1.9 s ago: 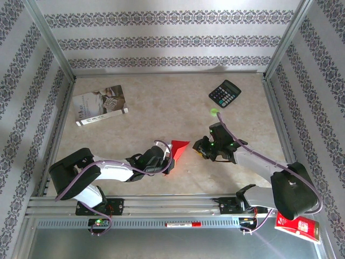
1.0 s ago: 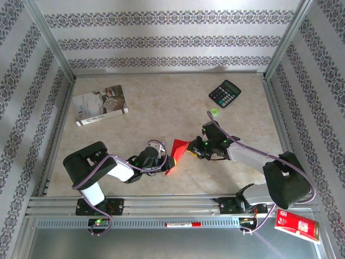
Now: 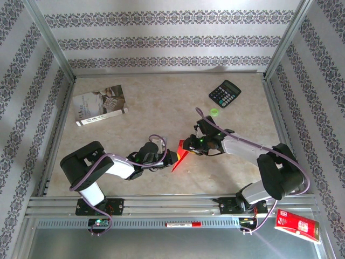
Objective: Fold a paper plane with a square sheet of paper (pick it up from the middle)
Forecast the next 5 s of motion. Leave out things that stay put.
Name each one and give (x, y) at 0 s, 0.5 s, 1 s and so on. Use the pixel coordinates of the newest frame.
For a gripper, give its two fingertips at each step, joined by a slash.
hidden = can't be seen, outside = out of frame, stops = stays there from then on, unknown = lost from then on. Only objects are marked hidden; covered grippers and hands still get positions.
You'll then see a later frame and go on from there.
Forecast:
red folded paper: (181, 153) (180, 153) (180, 152) (178, 152) (177, 152) (176, 152) stops
robot's left gripper: (179, 157)/(179, 157) (179, 161)/(179, 161) (179, 159)/(179, 159) (178, 161)/(178, 161) (177, 161)/(177, 161) (176, 160)/(176, 160) (176, 160)/(176, 160) (176, 160)/(176, 160) (174, 160)/(174, 159) (166, 159)/(171, 156) (165, 160)/(174, 159)
robot's right gripper: (184, 148)/(188, 150) (185, 151)/(190, 153) (183, 151)/(189, 152) (182, 149)/(187, 151) (179, 149)/(183, 149) (177, 149)/(180, 150) (176, 149)/(178, 149) stops

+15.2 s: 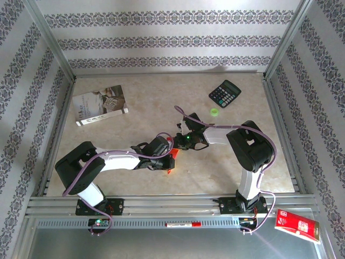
robot's left gripper: (172, 166)/(174, 166) (172, 166)/(173, 166) (171, 169)/(171, 169) (169, 172)/(170, 172) (167, 178)/(168, 178) (167, 176)/(168, 176) (169, 171)/(170, 171) (168, 172)/(169, 172) (173, 165)/(174, 165) (170, 166)/(170, 166) (169, 167)/(169, 167)

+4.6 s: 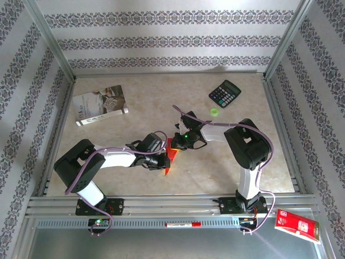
robot's left gripper: (170, 166)/(170, 166) (169, 167)/(169, 167) (169, 167)/(169, 167) (169, 167)/(169, 167) (168, 168)/(168, 168) (168, 168)/(168, 168) (168, 168)/(168, 168) (168, 168)/(168, 168) (168, 168)/(168, 168) (168, 168)/(168, 168) (169, 160)/(173, 160)
robot's right gripper: (172, 148)/(173, 148) (171, 146)/(173, 147) (175, 159)/(175, 159) (169, 161)/(169, 161) (170, 161)/(170, 161) (170, 160)/(170, 160) (173, 153)/(173, 153) (177, 146)/(177, 146) (179, 142)/(179, 142) (191, 123)/(191, 123) (186, 138)/(188, 139)

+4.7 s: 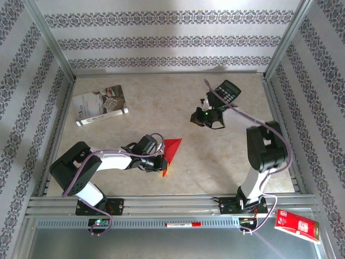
red folded paper: (170, 152) (169, 152) (169, 153) (168, 153) (171, 153) (172, 151) (171, 150) (173, 150) (175, 151) (177, 150) (174, 146)
robot's left gripper: (167, 168)/(167, 168) (159, 146)/(163, 145) (142, 145)/(148, 142) (142, 148)/(147, 145) (142, 150)/(148, 146) (142, 151)/(148, 147) (143, 152)/(149, 147) (149, 154)/(156, 149) (164, 153)/(169, 150) (168, 154)/(170, 153) (167, 146)/(167, 146)
robot's right gripper: (191, 121)/(191, 122) (183, 147)/(190, 148) (164, 150)/(181, 150) (167, 153)/(183, 152) (172, 152)/(181, 152) (177, 150)/(177, 150) (174, 145)/(174, 145) (184, 150)/(184, 150) (184, 151)/(184, 151) (184, 150)/(184, 150) (182, 146)/(182, 146)

